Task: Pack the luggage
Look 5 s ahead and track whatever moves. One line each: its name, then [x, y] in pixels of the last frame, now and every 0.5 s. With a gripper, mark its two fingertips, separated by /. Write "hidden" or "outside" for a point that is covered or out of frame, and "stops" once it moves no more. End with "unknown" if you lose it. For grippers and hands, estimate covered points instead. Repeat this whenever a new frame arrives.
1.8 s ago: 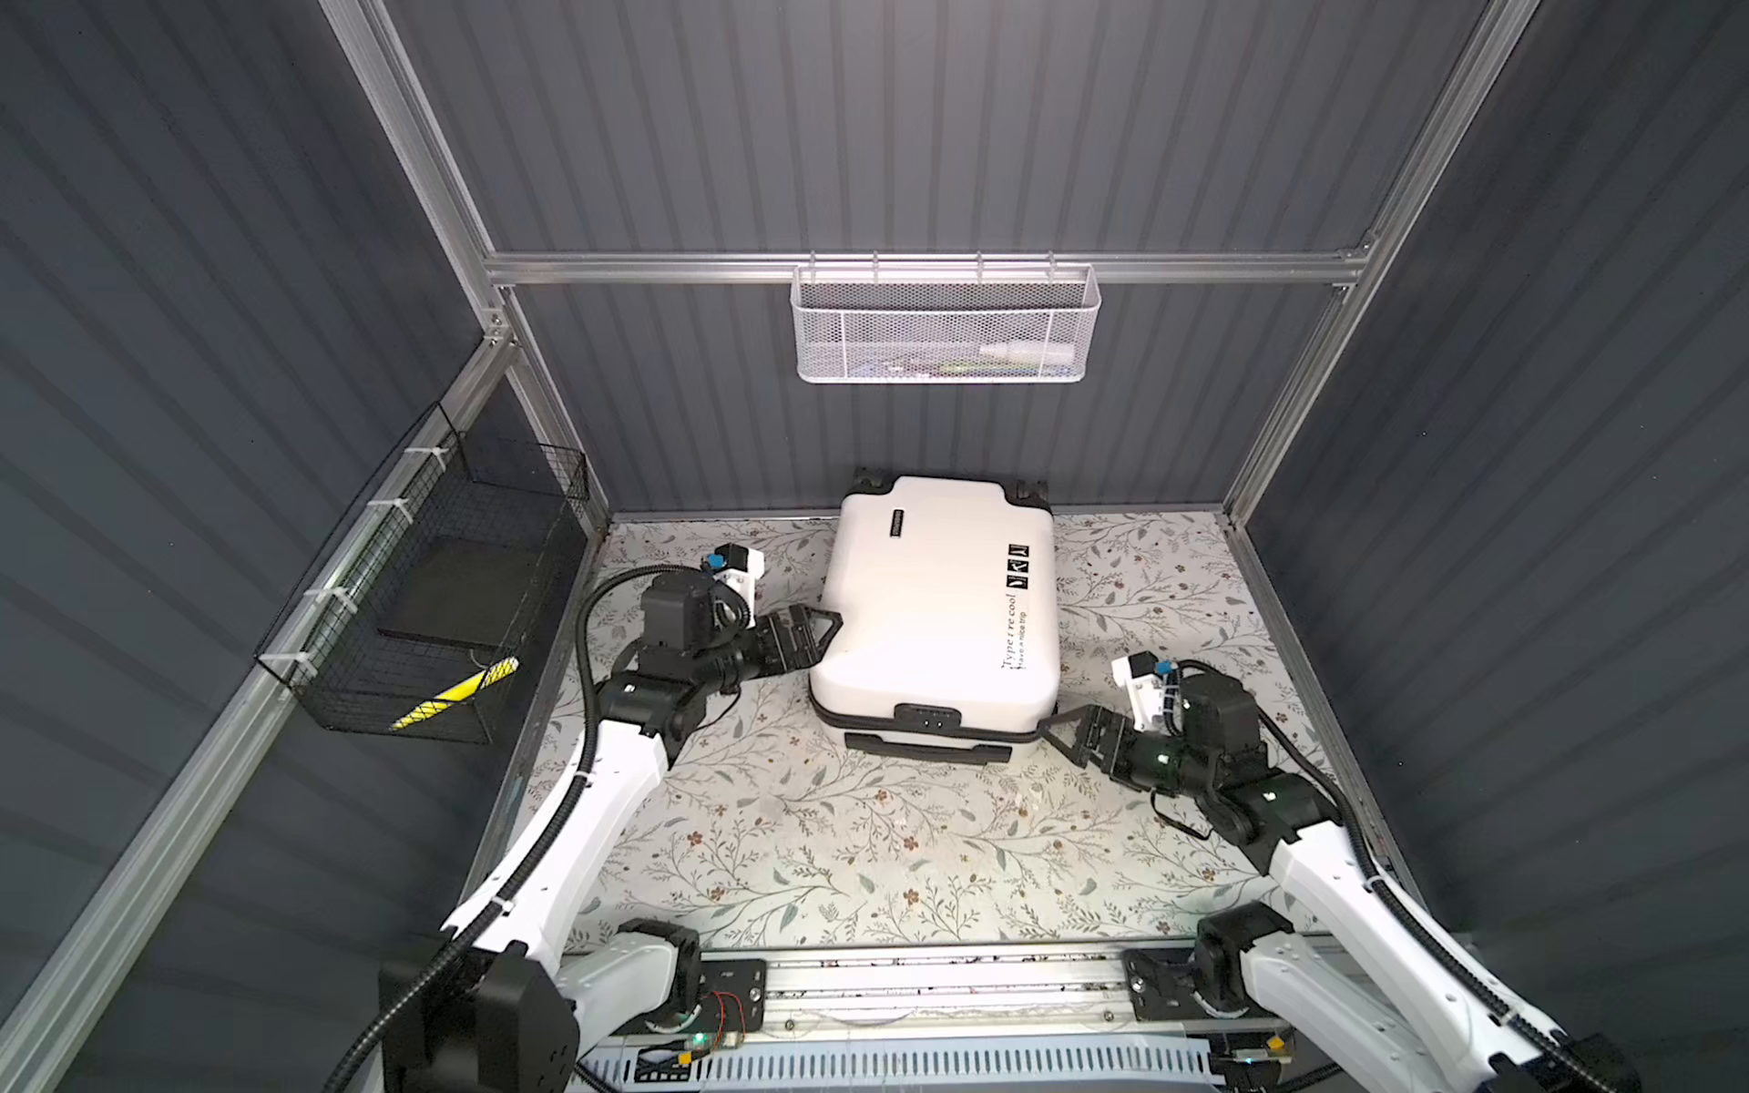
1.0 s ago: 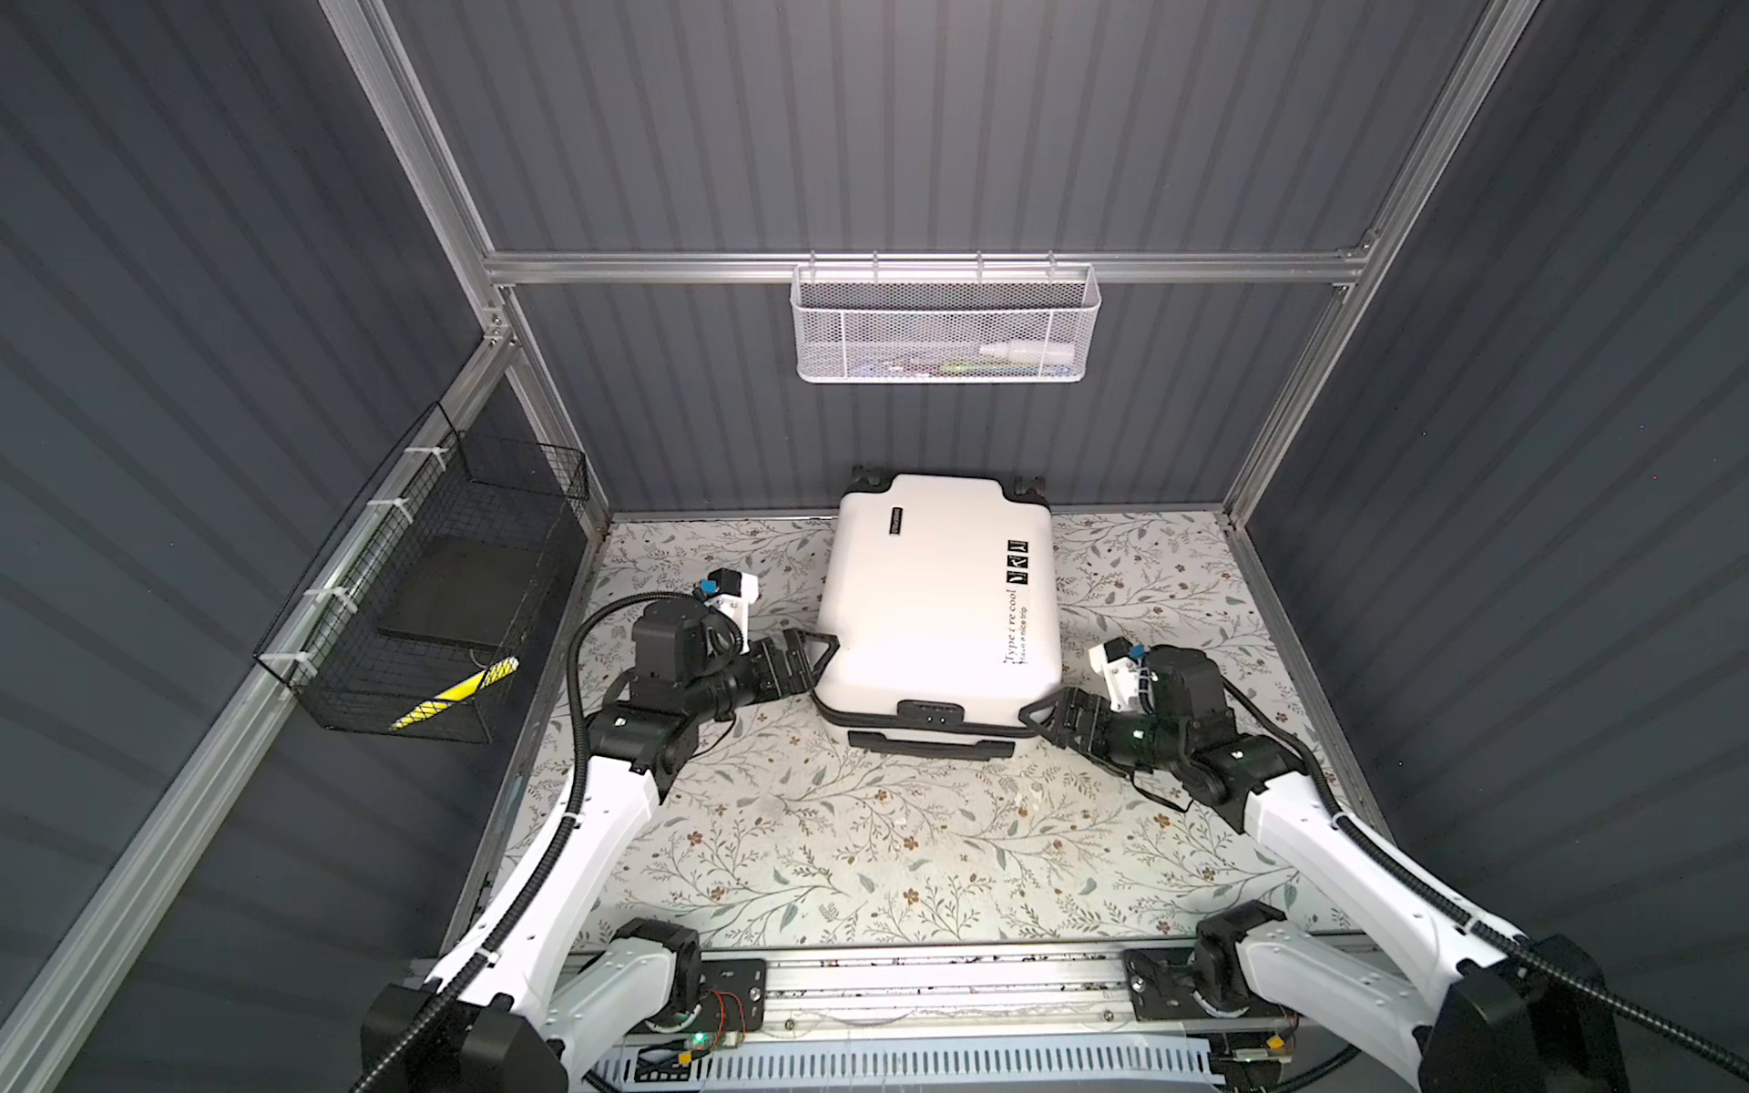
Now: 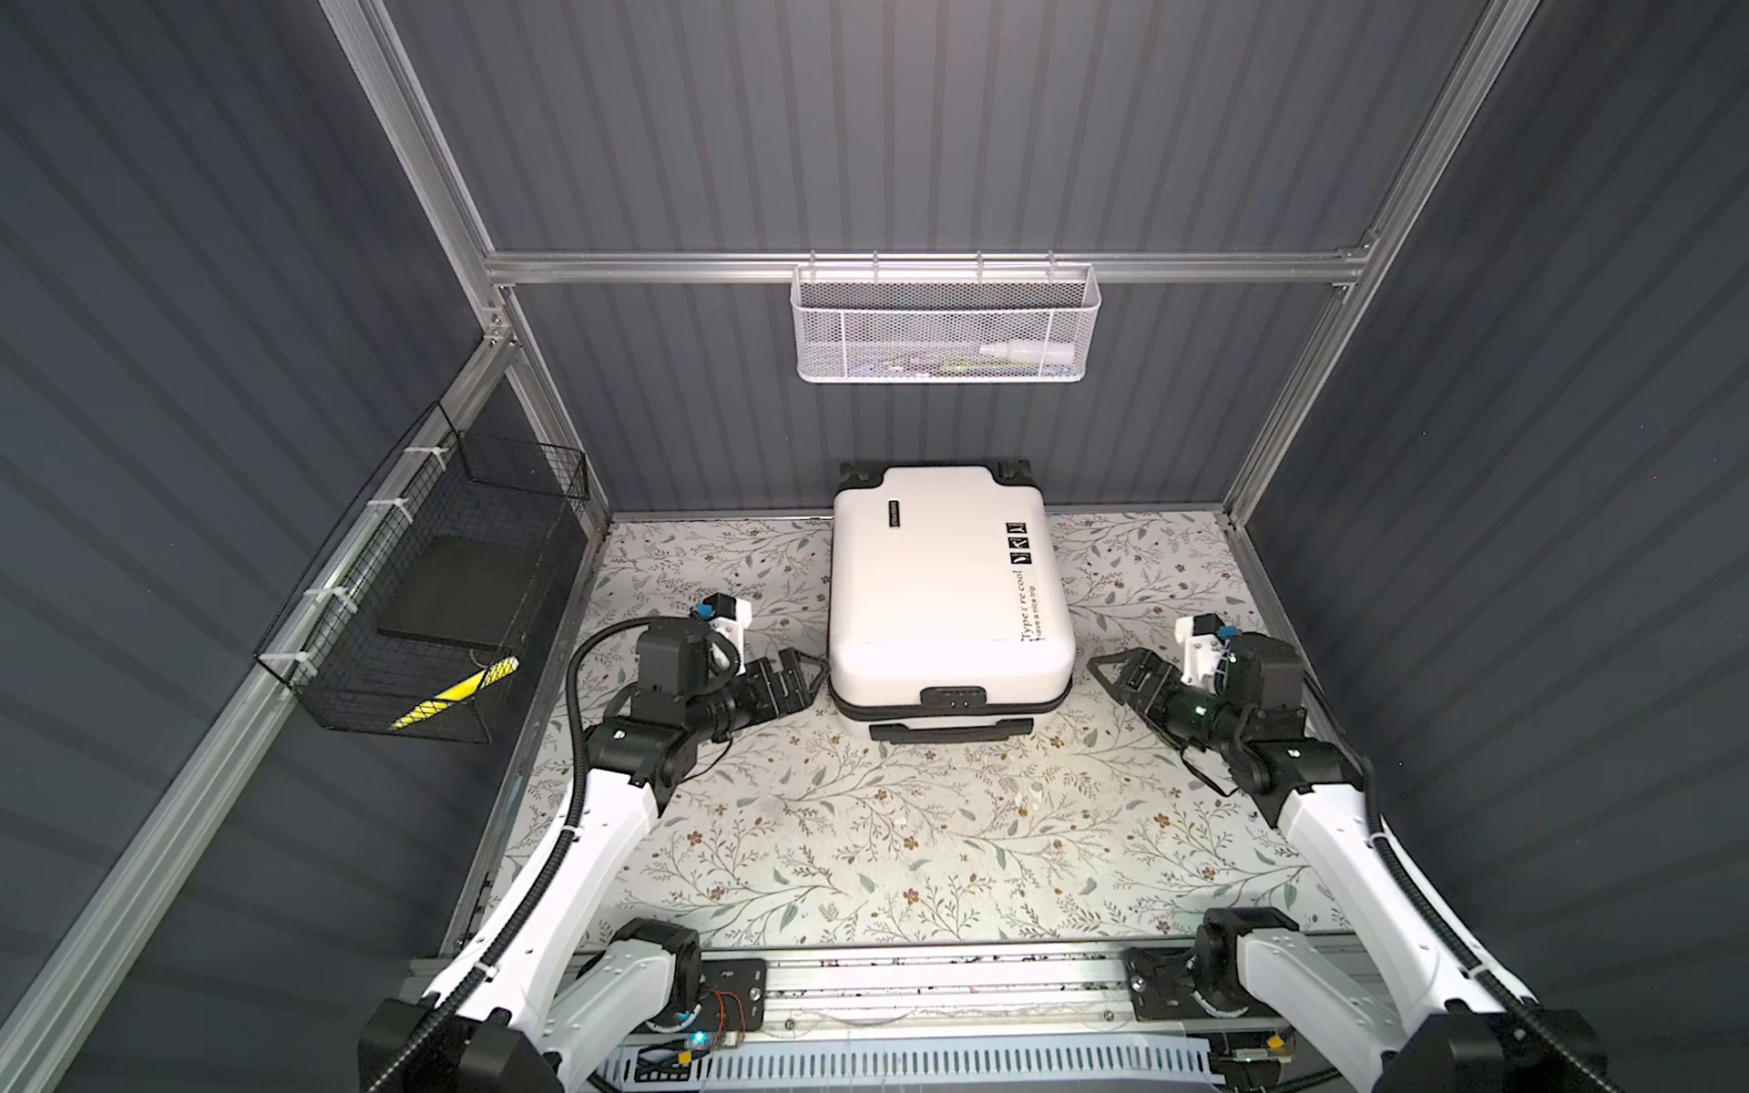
white hard-shell suitcase: [948, 601] [948, 601] [926, 604] [905, 607] stops
robot's left gripper: [775, 685]/[828, 667] [759, 683]/[815, 661] [758, 677]/[815, 655] [736, 634]/[795, 611] [715, 605]/[772, 580] [727, 605]/[781, 581] stops
robot's right gripper: [1090, 664]/[1127, 697] [1096, 664]/[1120, 697] [1074, 640]/[1095, 671] [1012, 667]/[1039, 688] [1027, 714]/[1057, 723] [1024, 725]/[1041, 727] [1005, 733]/[1024, 732] [1001, 732]/[1022, 729] [1009, 751]/[1030, 748] [998, 727]/[1014, 724] [1005, 724]/[1018, 722]

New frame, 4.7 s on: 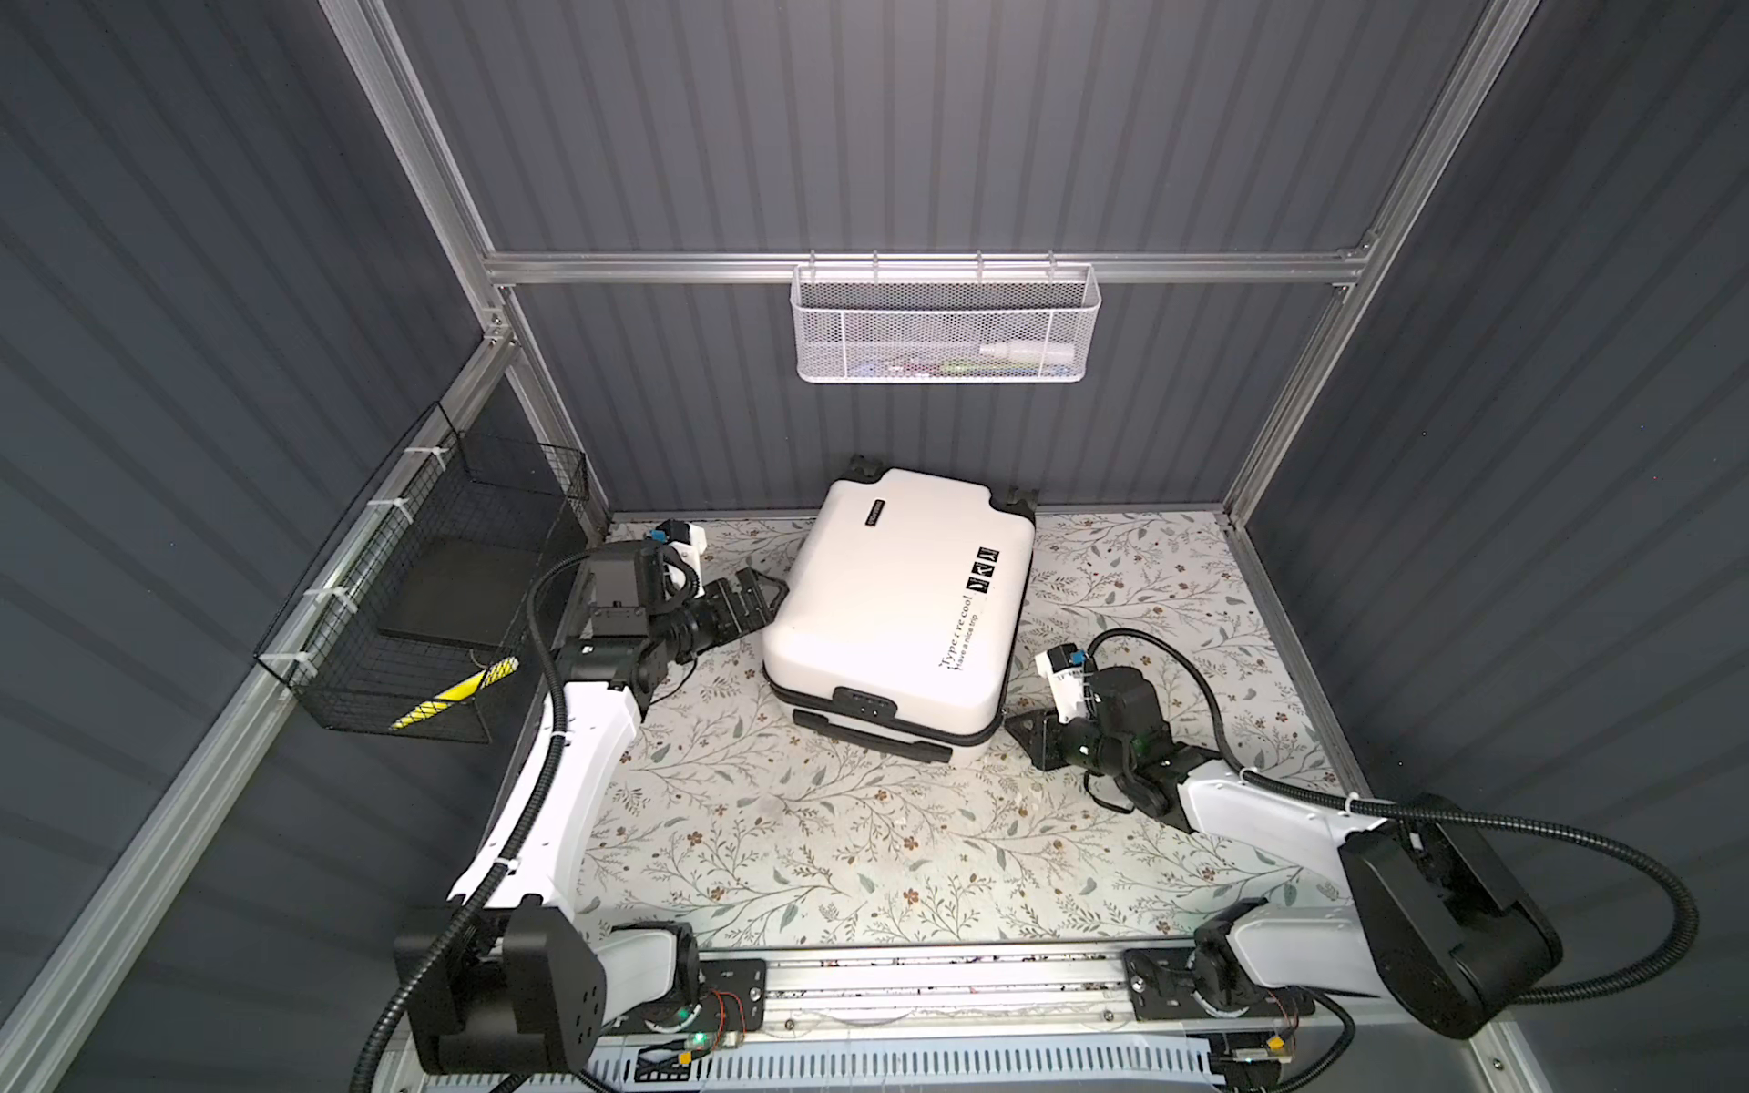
white hard-shell suitcase: [902, 607] [902, 607] [902, 607] [902, 607] [902, 607] [908, 609] [942, 608] [962, 604] stops
robot's left gripper: [734, 612]/[786, 588] [735, 612]/[787, 588] [736, 614]/[787, 590] [736, 617]/[787, 593] [739, 626]/[790, 602] [773, 637]/[821, 617] [839, 651]/[887, 636] [831, 654]/[884, 646] [788, 733]/[845, 720] [801, 747]/[848, 740] [807, 745]/[853, 742]
robot's right gripper: [1005, 725]/[1013, 723] [1001, 720]/[1018, 716] [1005, 717]/[1012, 715] [1013, 724]/[1016, 723] [1005, 738]/[1043, 727] [983, 733]/[1031, 722] [1038, 692]/[1096, 699] [1067, 704]/[1118, 719] [1054, 752]/[1089, 784] [1045, 742]/[1063, 769] [1016, 744]/[1035, 767]

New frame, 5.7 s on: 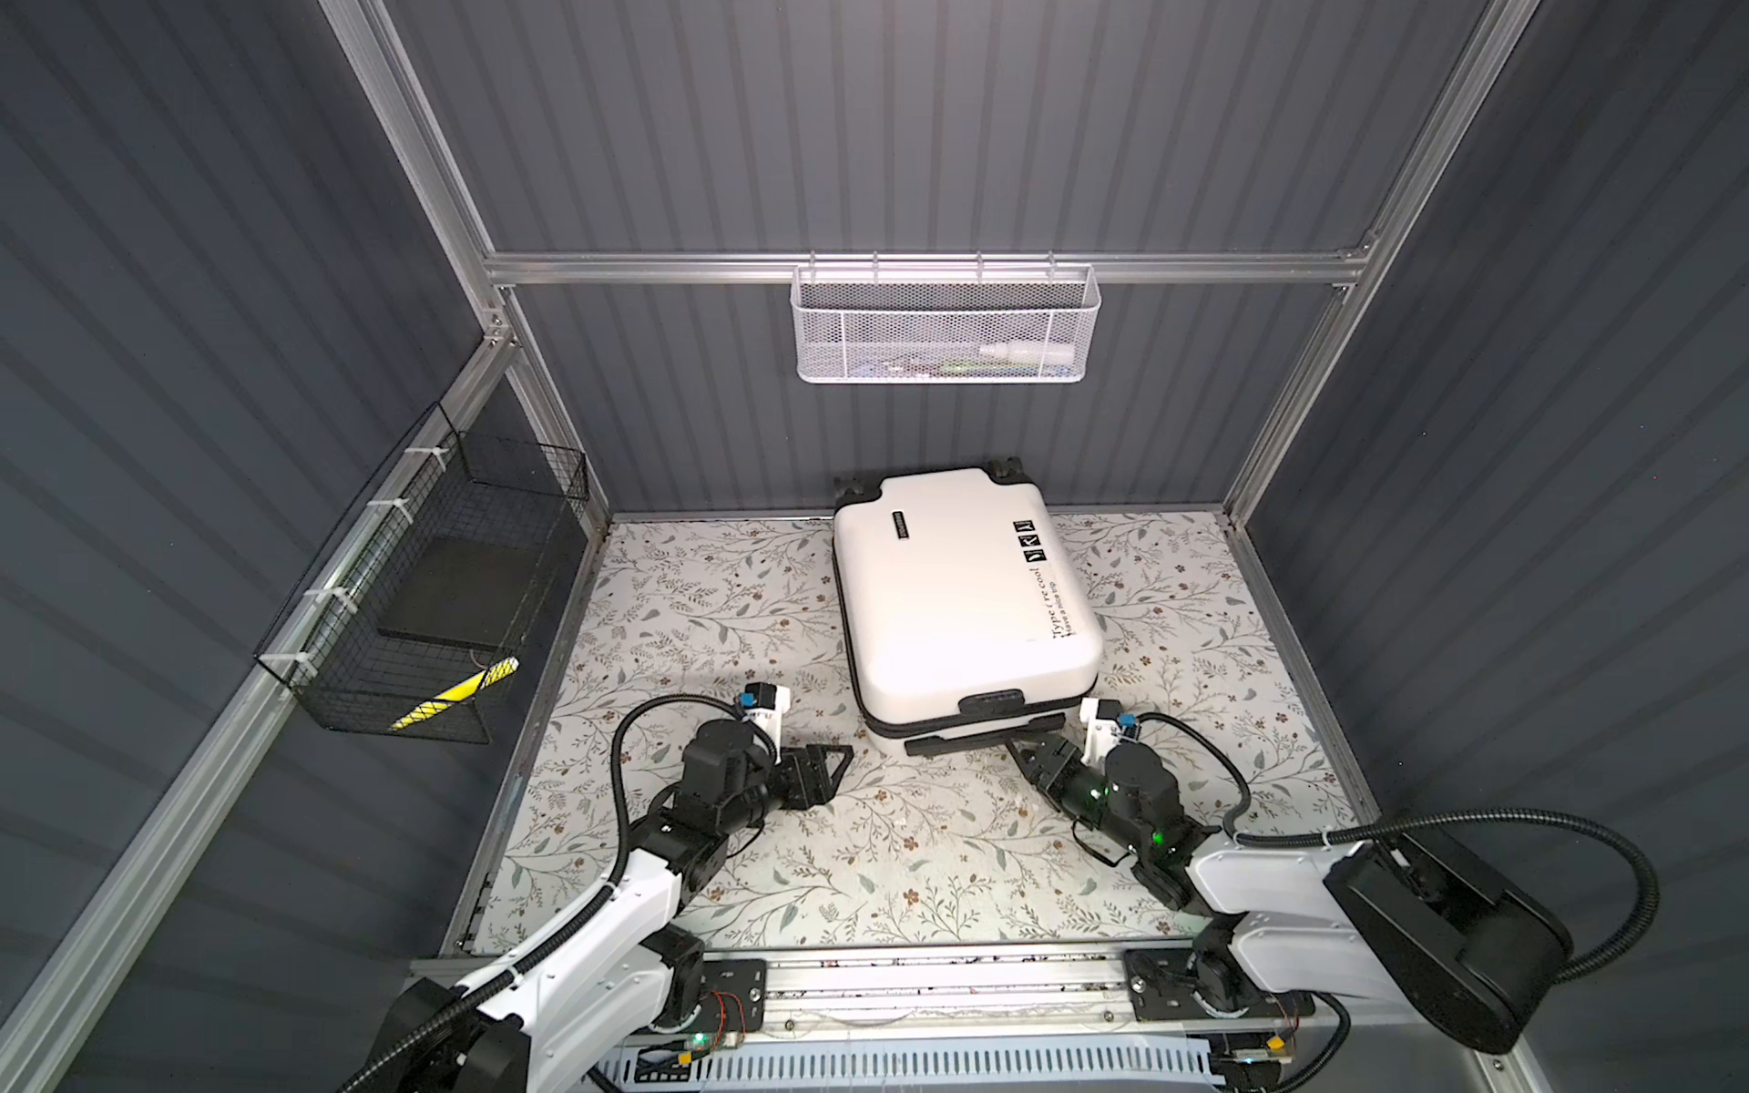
robot's left gripper: [812, 754]/[851, 752] [814, 760]/[853, 761] [826, 761]/[856, 764] [834, 740]/[862, 745] [839, 723]/[861, 730] [842, 723]/[862, 729] [846, 728]/[864, 735] [852, 730]/[867, 735] stops

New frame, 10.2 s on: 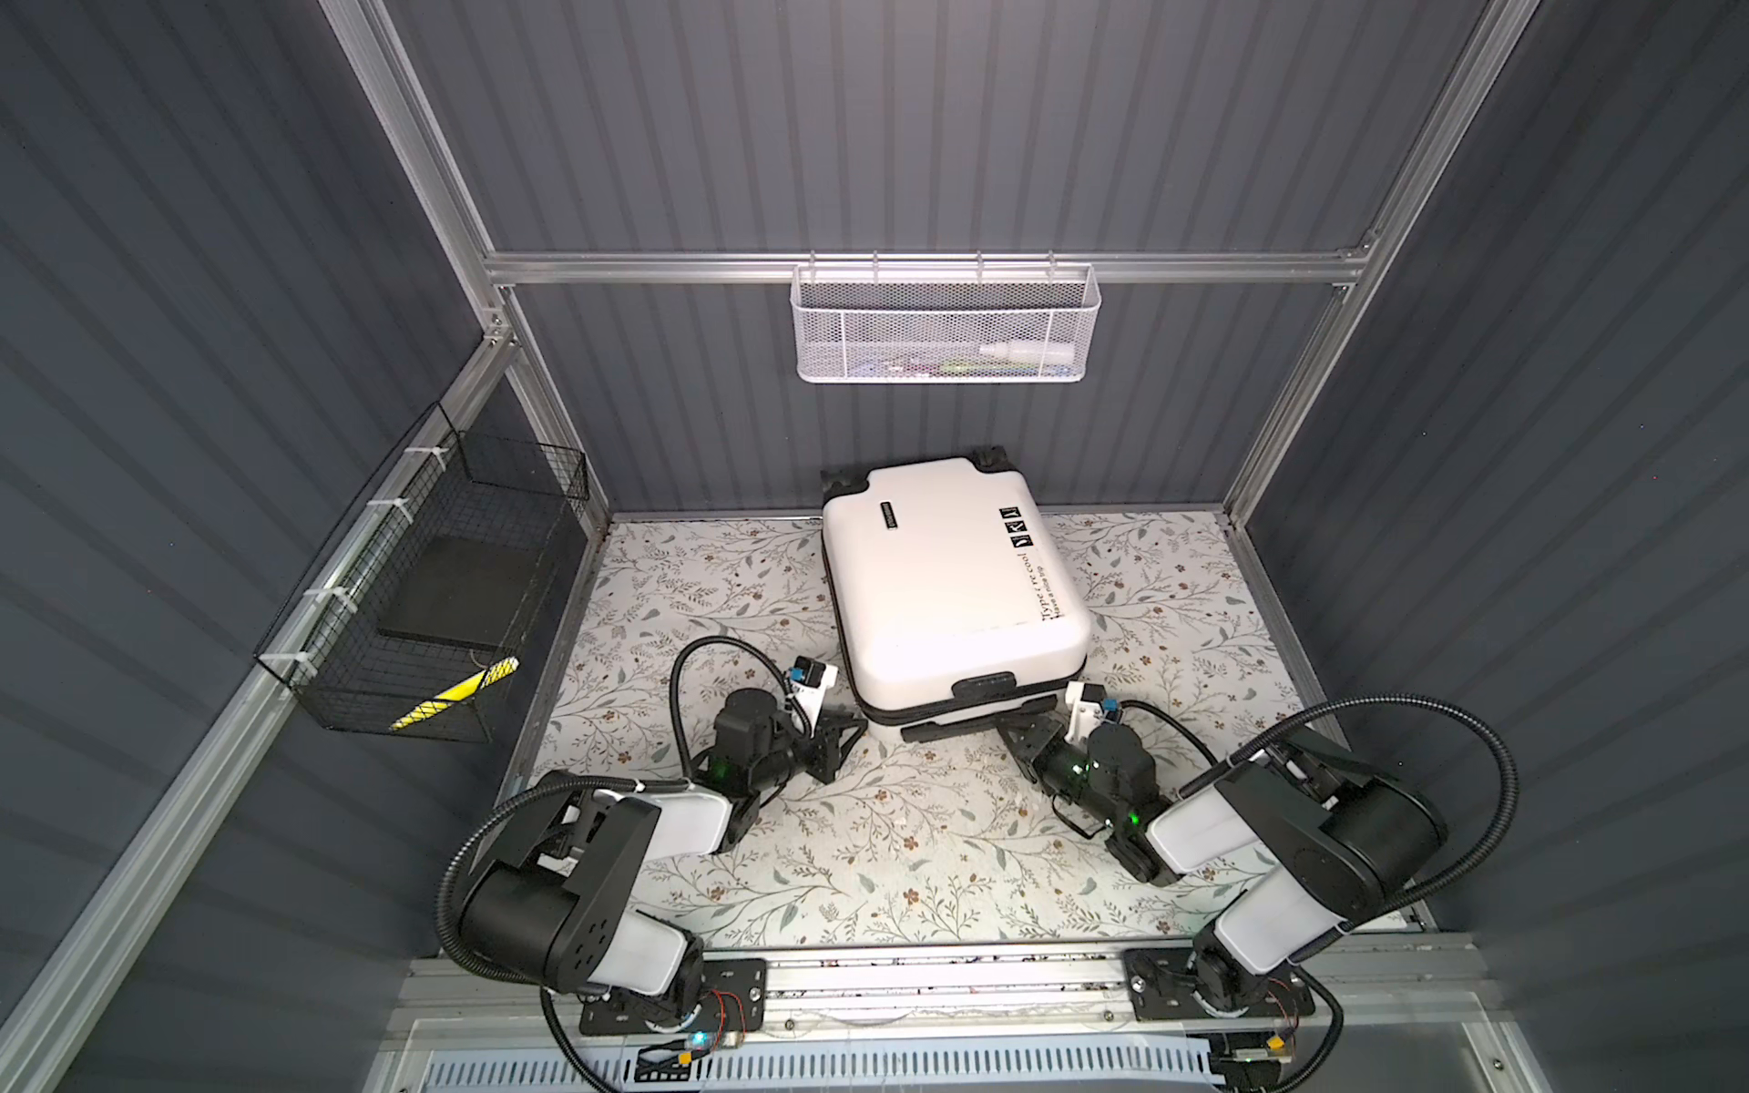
white hard-shell suitcase: [951, 593] [951, 593] [951, 593] [949, 591] [942, 590] [926, 590] stops
robot's left gripper: [856, 718]/[868, 724] [860, 719]/[864, 721] [858, 721]/[859, 721] [852, 729]/[853, 729] [870, 748]/[871, 748] [890, 759]/[890, 760] [879, 752]/[880, 752] stops
robot's right gripper: [993, 720]/[998, 727] [993, 719]/[998, 727] [993, 719]/[997, 727] [990, 718]/[994, 725] [988, 715]/[992, 723] [985, 709]/[990, 717] [964, 710]/[969, 717] [957, 716]/[963, 723] [942, 729]/[957, 744] [962, 722]/[982, 742] [969, 677]/[986, 701]

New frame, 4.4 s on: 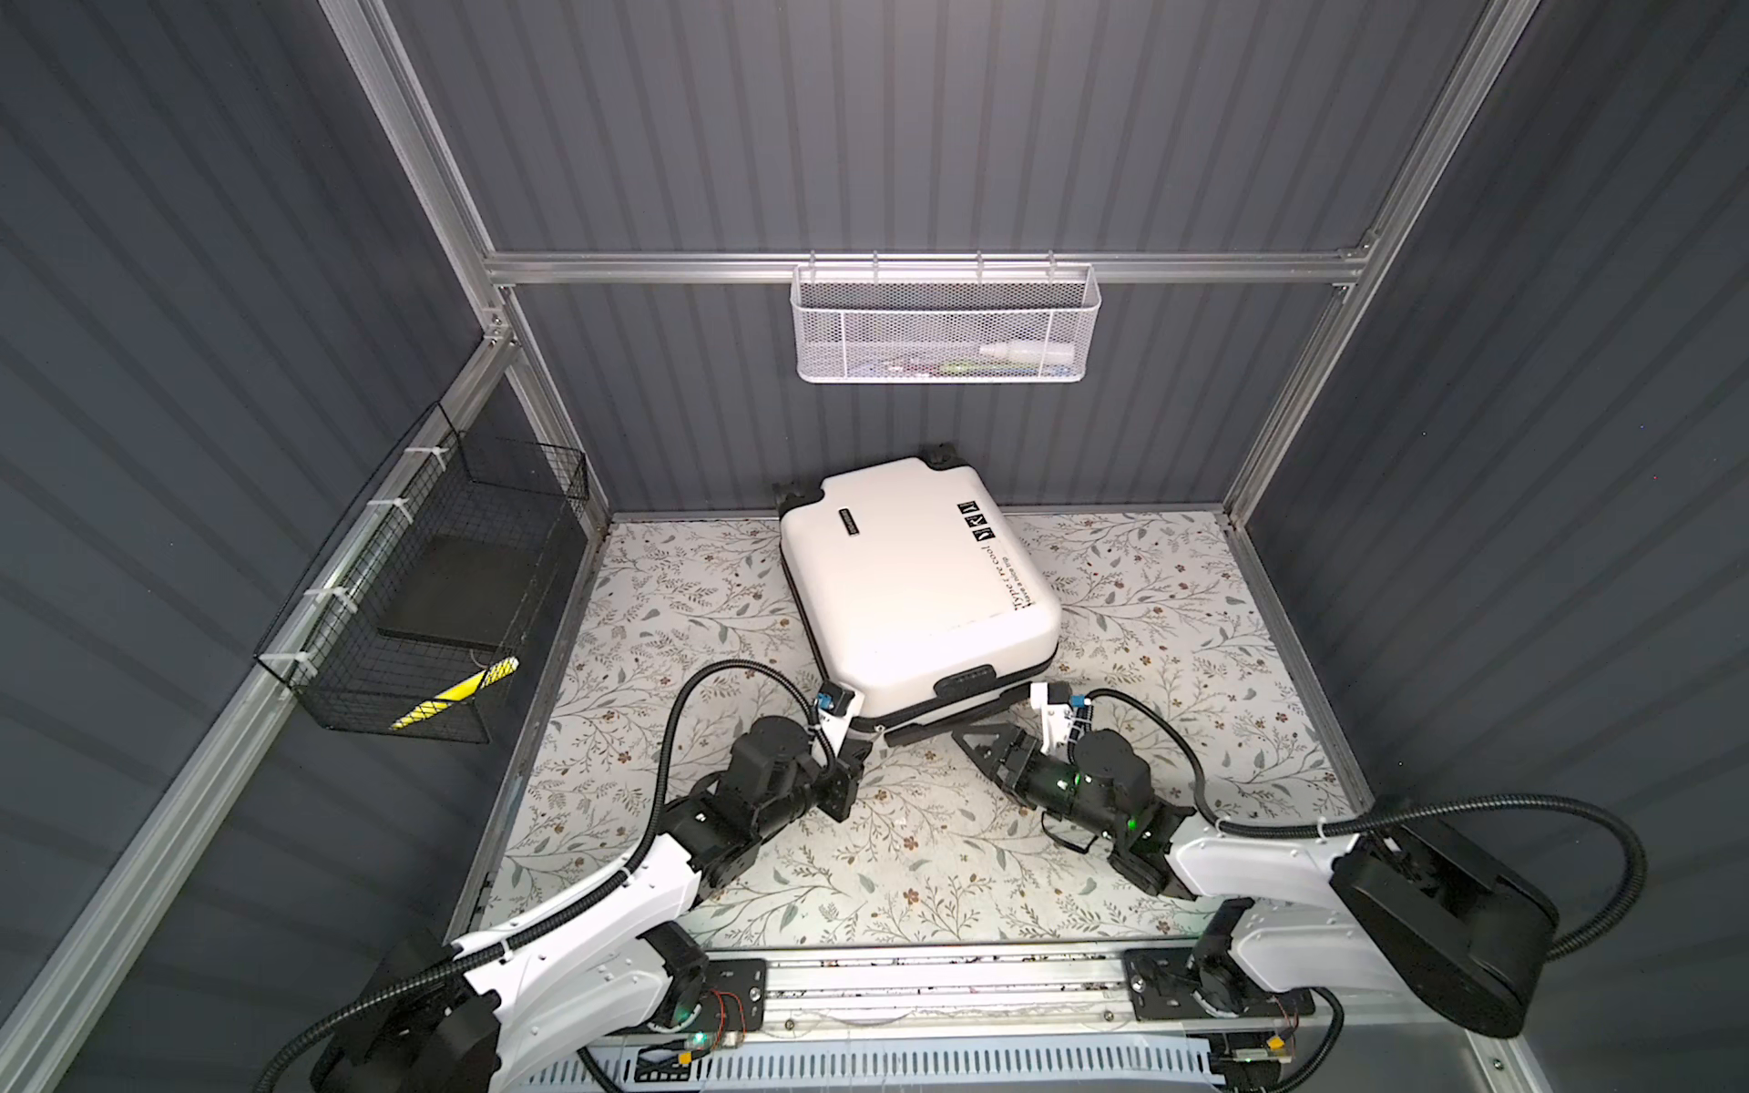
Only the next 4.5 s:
robot's left gripper: [871, 747]/[871, 748] [871, 748]/[872, 748] [871, 748]/[872, 748] [872, 748]/[873, 748] [873, 749]/[874, 750] [874, 749]/[874, 749] [874, 748]/[874, 749] [878, 748]/[879, 749] [891, 741]/[892, 742] [935, 726]/[936, 727]
robot's right gripper: [955, 732]/[974, 750] [973, 680]/[990, 705] [964, 673]/[977, 691] [966, 661]/[971, 669] [971, 670]/[985, 692] [976, 672]/[991, 694] [973, 670]/[980, 681] [971, 671]/[978, 682] [962, 668]/[968, 678] [956, 665]/[962, 675]

